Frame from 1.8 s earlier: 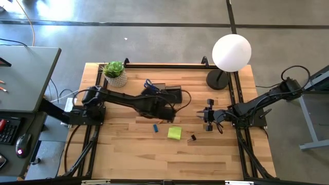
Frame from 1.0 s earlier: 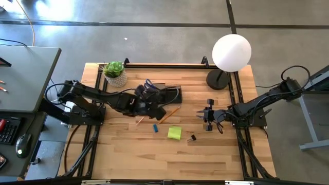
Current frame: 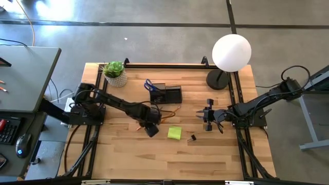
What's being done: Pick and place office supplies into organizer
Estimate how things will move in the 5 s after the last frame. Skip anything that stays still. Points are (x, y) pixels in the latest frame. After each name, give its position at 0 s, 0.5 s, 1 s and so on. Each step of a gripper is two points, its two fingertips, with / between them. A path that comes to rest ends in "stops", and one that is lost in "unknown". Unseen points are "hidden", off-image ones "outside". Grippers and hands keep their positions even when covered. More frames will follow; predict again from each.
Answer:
orange pencil: (149, 122) (149, 122) (149, 122) (149, 122) (149, 122) (149, 123) (151, 123) (152, 118) (159, 110) (164, 107) (166, 108)
robot's left gripper: (147, 124)/(150, 128) (146, 122)/(148, 124) (149, 120)/(151, 122) (150, 123)/(151, 125) (147, 124)/(149, 126) (148, 123)/(150, 125) (148, 124)/(149, 125) (151, 119)/(151, 119) (157, 111)/(157, 111) (164, 110)/(164, 110) (165, 111)/(165, 111)
robot's right gripper: (196, 115)/(196, 112) (196, 115)/(196, 112) (196, 115)/(196, 112) (196, 115)/(196, 112) (196, 113)/(197, 110) (196, 112)/(196, 110) (196, 112)/(196, 110) (196, 112)/(196, 109) (193, 111)/(192, 107) (184, 108)/(182, 102) (172, 112)/(171, 106)

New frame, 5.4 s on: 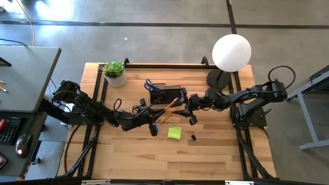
orange pencil: (166, 108) (166, 109) (167, 109) (168, 110) (170, 99) (167, 82) (162, 86) (161, 89) stops
robot's left gripper: (165, 111)/(165, 111) (165, 111)/(165, 111) (165, 112)/(165, 112) (165, 112)/(165, 112) (161, 105)/(161, 106) (148, 92)/(151, 96) (151, 97)/(153, 101) (151, 98)/(153, 102) (151, 98)/(153, 102) (153, 102)/(155, 106) (160, 107)/(161, 110)
robot's right gripper: (172, 112)/(171, 108) (179, 104)/(178, 99) (175, 106)/(174, 101) (175, 106)/(175, 105) (173, 100)/(173, 99) (163, 81)/(163, 81) (160, 82)/(160, 82) (161, 85)/(162, 81) (168, 82)/(168, 77) (180, 106)/(180, 102) (190, 105)/(190, 101)

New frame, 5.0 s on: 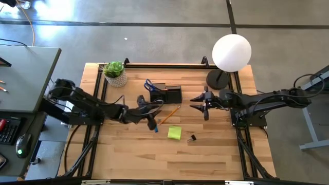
robot's left gripper: (160, 107)/(161, 110) (167, 112)/(169, 115) (167, 113)/(170, 116) (165, 117)/(167, 119) (167, 120)/(167, 120) (168, 120)/(168, 120) (171, 118)/(171, 118) (169, 119)/(170, 121) (169, 121)/(170, 124) (167, 125)/(167, 125) (166, 124)/(167, 126)
robot's right gripper: (190, 105)/(190, 101) (193, 105)/(193, 100) (195, 108)/(194, 104) stops

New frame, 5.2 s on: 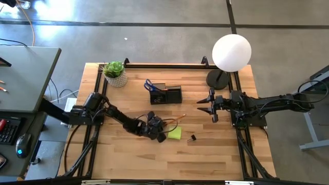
orange pencil: (173, 120) (172, 120) (173, 120) (173, 118) (175, 113) (176, 110) (179, 109) (181, 109) (181, 110) (180, 104) (177, 95)
robot's left gripper: (165, 124)/(165, 125) (165, 124)/(165, 125) (165, 124)/(165, 124) (167, 123)/(167, 123) (169, 119)/(169, 119) (167, 117)/(167, 117) (171, 116)/(171, 116) (172, 117)/(172, 117) (172, 117)/(172, 117) (171, 115)/(171, 116) (156, 96)/(160, 100)
robot's right gripper: (197, 108)/(197, 103) (197, 108)/(197, 103) (197, 108)/(197, 103) (197, 108)/(197, 103) (197, 110)/(196, 105) (200, 101)/(200, 98) (197, 104)/(196, 100) (190, 106)/(189, 101) (187, 106)/(186, 103) (187, 104)/(187, 104) (179, 94)/(179, 94)

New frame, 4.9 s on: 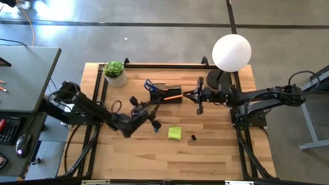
orange pencil: (178, 96) (172, 89) (168, 85) (166, 84) (165, 84) (163, 85) stops
robot's left gripper: (158, 99)/(161, 102) (156, 100)/(159, 103) (152, 103)/(154, 106) (154, 104)/(156, 107) (154, 105)/(156, 108) (154, 105)/(156, 108) (154, 105)/(156, 108) (153, 105)/(156, 108) (159, 105)/(161, 108) (163, 105)/(165, 108) (163, 105)/(164, 108)
robot's right gripper: (183, 95)/(183, 95) (163, 89)/(163, 89) (161, 81)/(161, 80) (166, 75)/(166, 74) (163, 81)/(163, 80) (163, 86)/(164, 83) (166, 85)/(166, 80) (177, 99)/(176, 94) (185, 103)/(186, 99) (180, 107)/(180, 103) (175, 107)/(176, 103)

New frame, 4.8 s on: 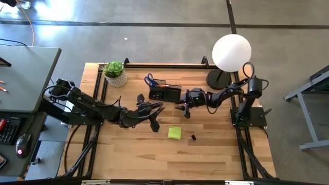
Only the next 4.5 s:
robot's left gripper: (163, 105)/(165, 108) (163, 105)/(164, 108) (163, 112)/(164, 115) (160, 119)/(161, 122) (158, 117)/(159, 119) (158, 119)/(160, 121) (159, 119)/(161, 121) (160, 119)/(160, 119) (160, 119)/(160, 119) (160, 113)/(160, 113)
robot's right gripper: (175, 108)/(176, 104) (177, 105)/(177, 101) (177, 113)/(176, 109) (188, 121)/(186, 116) (189, 129)/(187, 124) (191, 129)/(188, 125) (190, 128)/(188, 123) (189, 127)/(187, 122) stops

